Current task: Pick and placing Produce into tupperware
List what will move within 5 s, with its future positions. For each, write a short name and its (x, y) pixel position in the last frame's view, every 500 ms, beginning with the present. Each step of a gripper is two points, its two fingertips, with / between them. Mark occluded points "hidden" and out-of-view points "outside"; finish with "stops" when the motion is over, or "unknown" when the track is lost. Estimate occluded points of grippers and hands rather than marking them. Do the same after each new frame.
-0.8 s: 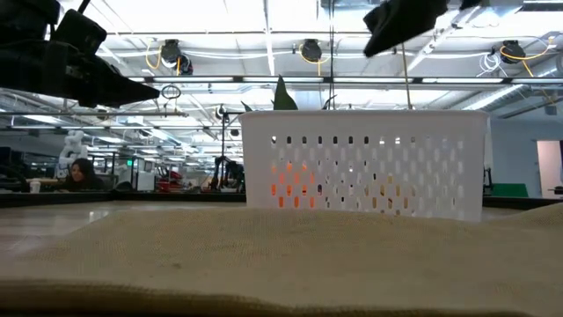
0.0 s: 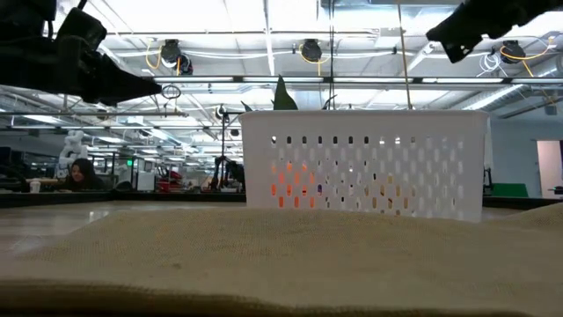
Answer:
robot's left gripper: (160, 89)/(160, 89) (162, 85)/(162, 85) (162, 81)/(162, 81) (163, 82)/(163, 82) (153, 90)/(153, 90) (163, 86)/(163, 86) (147, 70)/(147, 70) (133, 72)/(133, 72) (132, 78)/(132, 78) (131, 78)/(131, 78) (126, 87)/(126, 87)
robot's right gripper: (430, 39)/(430, 39) (454, 39)/(454, 39) (468, 30)/(468, 30) (460, 45)/(460, 45) (465, 50)/(465, 50) (465, 52)/(465, 52) (465, 43)/(465, 43) (465, 47)/(465, 47) (465, 50)/(465, 50) stops

